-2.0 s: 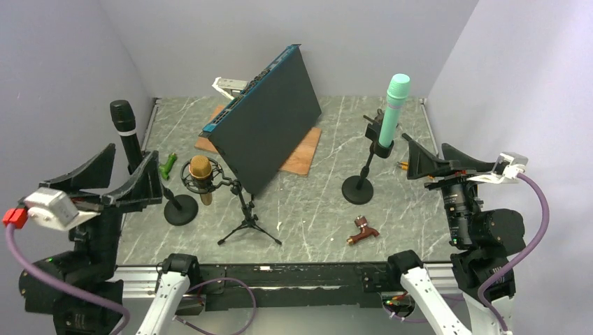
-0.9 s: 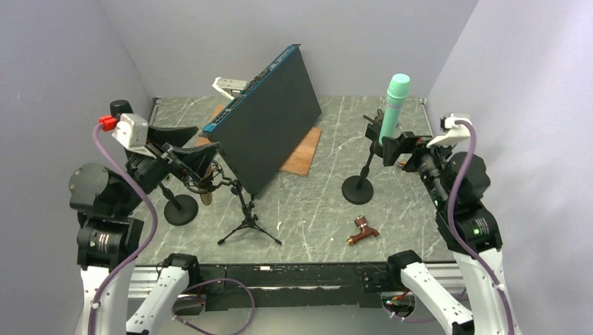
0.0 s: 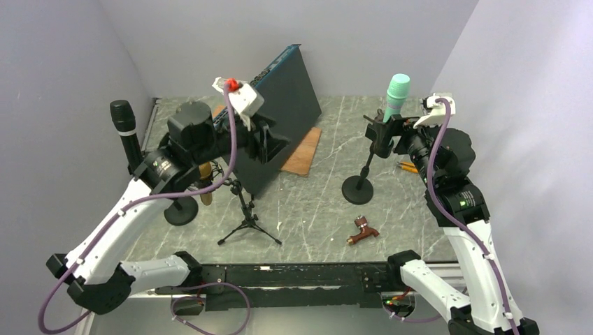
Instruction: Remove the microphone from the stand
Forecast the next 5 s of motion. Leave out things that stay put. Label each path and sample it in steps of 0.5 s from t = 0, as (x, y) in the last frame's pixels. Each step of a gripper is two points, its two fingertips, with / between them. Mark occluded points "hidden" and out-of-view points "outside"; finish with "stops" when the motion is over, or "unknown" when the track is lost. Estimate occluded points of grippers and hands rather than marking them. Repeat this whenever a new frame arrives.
mint green microphone: (394, 110) (394, 110) (397, 109) (402, 108) (398, 109) (391, 108) (393, 109) (393, 110) (393, 106) (391, 101) (376, 102)
black round-base microphone stand: (368, 165) (368, 165) (369, 165) (371, 164) (370, 165) (368, 165) (368, 165) (368, 165) (368, 165) (368, 164) (355, 166)
robot's left gripper: (276, 123)/(291, 141) (283, 134)/(295, 154) (329, 128)/(338, 144) (354, 109)/(361, 126) (358, 108)/(364, 126) (367, 113)/(372, 128) (377, 118)/(378, 133) (369, 123)/(375, 139) (338, 100)/(352, 115) (285, 109)/(303, 125) (279, 114)/(298, 125)
robot's right gripper: (378, 122)/(409, 120) (377, 116)/(398, 113) (383, 117)/(395, 115) (379, 120)/(390, 116) (386, 118)/(396, 114) (376, 130)/(402, 123) (377, 135)/(405, 130) (385, 137)/(416, 134) (377, 141)/(404, 139) (379, 138)/(392, 135) (363, 136)/(374, 130)

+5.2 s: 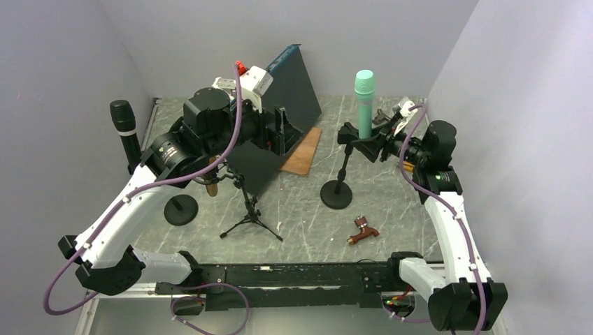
mint green microphone: (365, 104) (338, 118) (334, 126) (332, 129) (332, 130) (332, 130) (333, 128) (355, 119) (390, 108) (399, 130) (398, 133)
black round-base microphone stand: (345, 167) (324, 182) stops
robot's left gripper: (277, 118)/(302, 133) (282, 125)/(302, 150) (303, 144)/(306, 177) (313, 141)/(316, 172) (316, 145)/(319, 173) (318, 146)/(321, 173) (321, 160)/(322, 165) (321, 156)/(323, 168) (321, 154)/(324, 168) (319, 153)/(324, 170) (311, 153)/(318, 179)
robot's right gripper: (353, 141)/(360, 133) (331, 157)/(333, 146) (332, 162)/(333, 148) (333, 160)/(347, 135) (327, 143)/(348, 124) (312, 142)/(329, 128) (320, 133)/(331, 126) (323, 126)/(334, 119) (372, 101)/(385, 97) (382, 125)/(396, 123) (383, 126)/(397, 125)

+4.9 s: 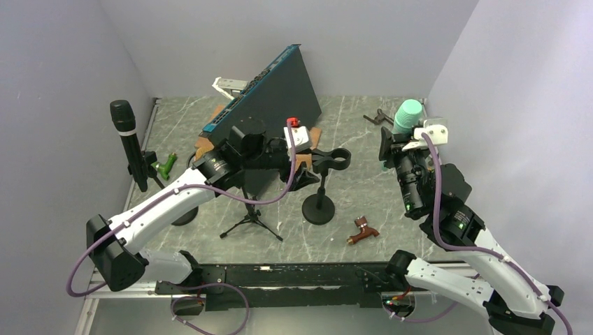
mint green microphone: (399, 132) (390, 140) (387, 163) (384, 183) stops
black round-base microphone stand: (323, 186) (323, 186) (323, 186) (323, 186) (323, 186) (323, 186) (323, 186) (324, 185) (326, 178) (348, 145) (353, 125)
robot's left gripper: (312, 153)/(319, 179) (303, 148)/(311, 176) (282, 138)/(294, 171) (286, 144)/(299, 174) (282, 145)/(295, 175) (278, 141)/(293, 170) (280, 140)/(296, 171) (282, 141)/(299, 174) (276, 138)/(294, 171) (271, 136)/(289, 165) (270, 135)/(289, 165)
robot's right gripper: (383, 126)/(397, 125) (381, 130)/(394, 130) (381, 162)/(391, 162) (377, 182)/(387, 183) (371, 170)/(393, 172) (345, 183)/(364, 182) (326, 188)/(343, 179) (310, 191)/(325, 177) (318, 174)/(320, 173) (342, 140)/(345, 140) (348, 120)/(350, 119)

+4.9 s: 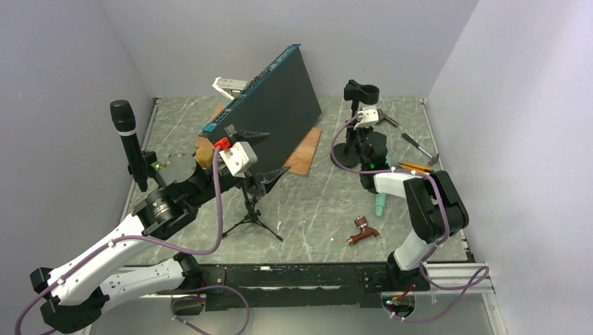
gold microphone: (208, 170) (208, 170) (208, 170) (208, 170) (208, 170) (211, 170) (227, 168) (258, 170) (272, 173) stops
black tripod stand with shock mount: (240, 196) (240, 196) (240, 196) (240, 196) (240, 196) (241, 196) (256, 194) (285, 193) (296, 194) stops
robot's left gripper: (270, 135)/(289, 165) (270, 135)/(289, 163) (264, 134)/(284, 163) (229, 123)/(255, 151) (160, 157)/(190, 172) (166, 167)/(196, 177) (176, 168)/(204, 180) (219, 160)/(244, 176) (247, 154)/(269, 172) (201, 153)/(227, 170) (219, 124)/(250, 148)
robot's right gripper: (348, 120)/(350, 120) (338, 120)/(358, 116) (347, 128)/(373, 128) (329, 159)/(352, 154) (250, 198)/(267, 181) (235, 183)/(252, 174) (245, 184)/(246, 183) (285, 179)/(286, 177) (288, 196)/(304, 174) (319, 183)/(344, 168) (352, 140)/(383, 140)

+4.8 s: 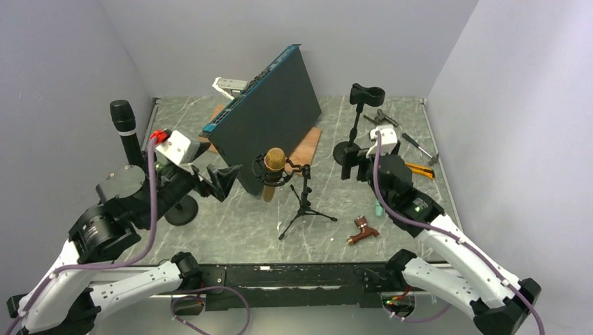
robot's left gripper: (212, 143)/(242, 164) (224, 117)/(255, 142) (210, 123)/(242, 145) (206, 123)/(239, 144) (208, 124)/(240, 144) (211, 125)/(242, 146) (221, 126)/(250, 148) (234, 130)/(261, 156) (255, 138)/(275, 169) (266, 140)/(285, 170) (272, 144)/(288, 171)
robot's right gripper: (344, 156)/(374, 151) (364, 105)/(391, 114) (360, 87)/(384, 98) (364, 87)/(387, 99) (364, 92)/(383, 102) (360, 110)/(379, 119) (366, 107)/(392, 116) (352, 139)/(374, 145) (311, 187)/(328, 174) (292, 196)/(308, 181) (291, 188)/(307, 173)

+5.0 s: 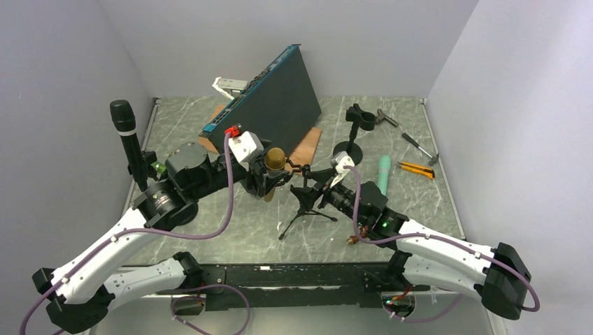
gold microphone: (272, 173) (272, 173) (273, 159) (262, 120) (226, 130) (232, 170) (259, 210) (262, 214) (266, 219) (271, 224) (271, 224)
black tripod stand with shock mount: (296, 194) (296, 194) (295, 192) (295, 190) (306, 184) (315, 183) (320, 184) (317, 187) (315, 190) (315, 192) (311, 189)
robot's left gripper: (271, 144)/(288, 171) (279, 150)/(289, 167) (277, 136)/(288, 150) (265, 91)/(279, 108) (206, 84)/(224, 99) (234, 158)/(249, 165) (259, 179)/(272, 185) (268, 186)/(280, 191) (267, 184)/(281, 189) (264, 181)/(279, 186) (244, 169)/(260, 175)
robot's right gripper: (291, 188)/(307, 173) (291, 184)/(304, 173) (295, 178)/(298, 176) (297, 176)/(299, 174) (306, 171)/(308, 170) (325, 173)/(328, 172) (326, 175)/(329, 174) (323, 178)/(325, 176) (320, 178)/(322, 177) (318, 178)/(321, 177) (315, 174)/(317, 173)

